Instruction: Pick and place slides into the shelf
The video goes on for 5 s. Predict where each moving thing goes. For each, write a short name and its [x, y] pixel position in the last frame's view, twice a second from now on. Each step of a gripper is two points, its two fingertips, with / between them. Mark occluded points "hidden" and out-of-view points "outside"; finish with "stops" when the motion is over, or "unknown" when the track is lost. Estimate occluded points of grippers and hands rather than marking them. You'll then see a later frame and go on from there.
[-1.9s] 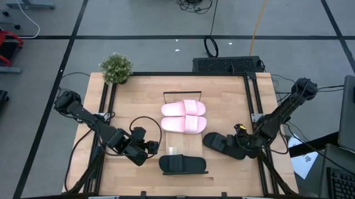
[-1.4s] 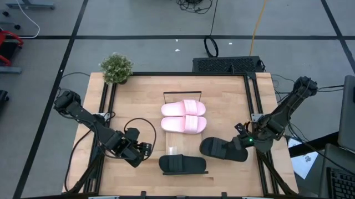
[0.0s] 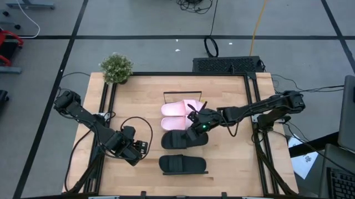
robot's right gripper: [182, 137]/[182, 137] [181, 136]/[181, 136] [178, 141]/[178, 141] [178, 143]/[178, 143] [178, 143]/[179, 143] [179, 144]/[179, 144] [178, 144]/[180, 144] [178, 144]/[180, 144] [179, 146]/[181, 146] [181, 148]/[183, 147] [184, 147]/[186, 147]

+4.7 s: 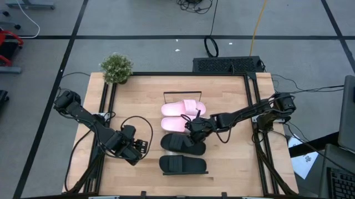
robot's left gripper: [130, 143]/[140, 145] [130, 143]/[140, 145] [133, 145]/[142, 147] [143, 142]/[151, 147] [141, 124]/[146, 135] [117, 116]/[119, 126] [135, 125]/[138, 132] [131, 107]/[132, 114] [136, 115]/[136, 122] [136, 112]/[137, 119] [138, 113]/[140, 121]
robot's right gripper: [182, 148]/[184, 147] [189, 149]/[191, 148] [202, 149]/[204, 147] [208, 136]/[210, 133] [224, 121]/[223, 117] [235, 117]/[234, 113] [238, 118]/[236, 114] [246, 115]/[244, 111] [243, 122]/[241, 118] [236, 122]/[235, 119] [230, 127]/[229, 123]

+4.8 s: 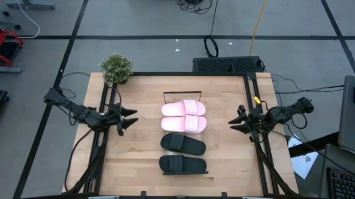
robot's right gripper: [231, 127]/[229, 123] [228, 129]/[226, 125] [228, 128]/[226, 125] [225, 126]/[224, 123] stops

